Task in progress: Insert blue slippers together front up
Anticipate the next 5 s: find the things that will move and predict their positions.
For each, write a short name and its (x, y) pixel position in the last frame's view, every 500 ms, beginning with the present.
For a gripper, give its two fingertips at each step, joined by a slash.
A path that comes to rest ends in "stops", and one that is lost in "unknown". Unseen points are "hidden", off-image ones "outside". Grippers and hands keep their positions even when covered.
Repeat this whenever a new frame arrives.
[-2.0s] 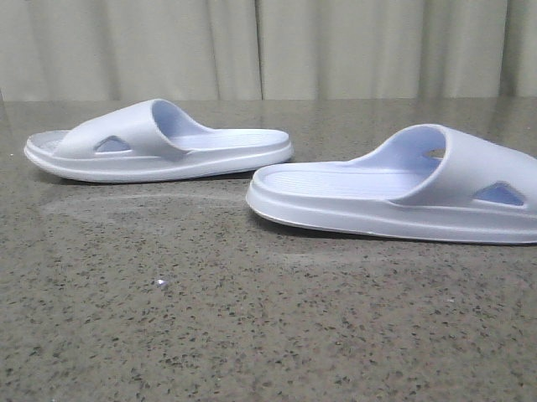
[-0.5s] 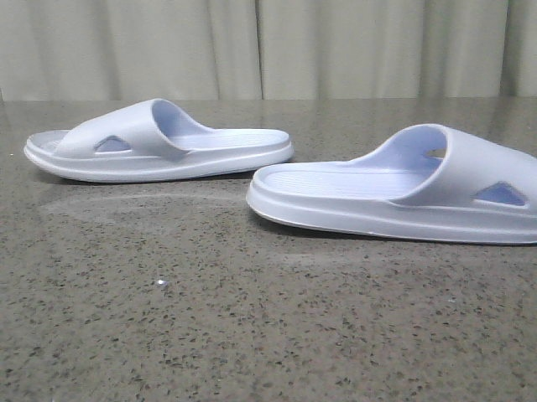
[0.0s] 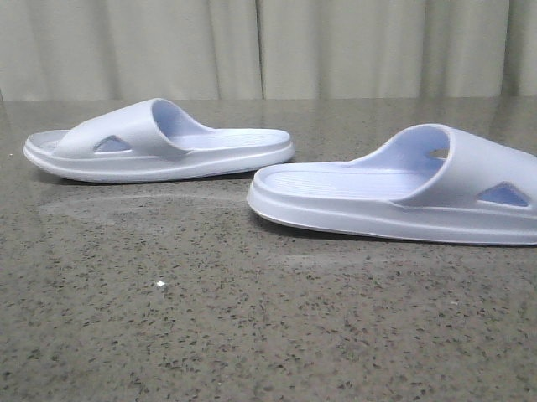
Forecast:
pale blue slipper: (158, 148) (158, 148) (158, 148) (158, 148) (158, 148) (158, 148) (158, 148) (158, 148) (158, 148) (160, 147) (118, 112)
pale blue slipper: (415, 193) (415, 193) (415, 193) (415, 193) (413, 193) (411, 193) (409, 193) (408, 193) (407, 192) (407, 192) (418, 144)
left gripper: outside outside outside outside outside outside (22, 71)/(0, 96) (33, 107)/(0, 130) (54, 130)/(24, 157) (65, 139)/(47, 162) outside

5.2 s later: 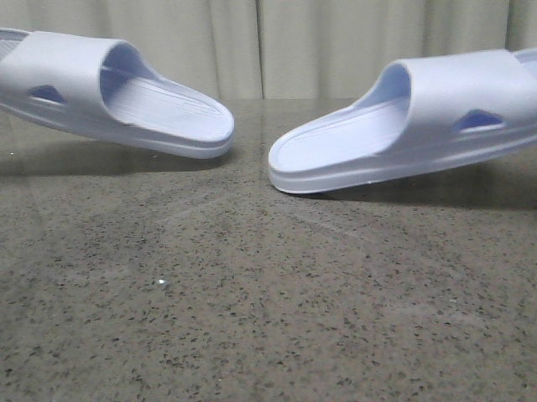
pale blue slipper: (102, 98) (122, 80) (129, 58) (126, 72) (123, 74) (129, 79) (141, 90) (171, 139) (175, 149) stops
pale blue slipper: (423, 125) (396, 37) (323, 46) (256, 65) (220, 66) (221, 77) (235, 95) (257, 112) (251, 110) stops
left gripper: outside (1, 31)/(0, 52) (6, 8)/(0, 29) (19, 9)/(6, 30) (24, 11)/(8, 32) (32, 19)/(14, 39) (45, 30)/(25, 49) (76, 106)/(55, 130) (44, 79)/(12, 103) outside outside
right gripper: outside outside (447, 39)/(463, 58) (370, 69)/(384, 87) (327, 73)/(340, 90) (367, 53)/(378, 73) (450, 21)/(456, 45) (450, 22)/(457, 46) (456, 21)/(465, 44) (455, 0)/(463, 4) (438, 0)/(448, 20)

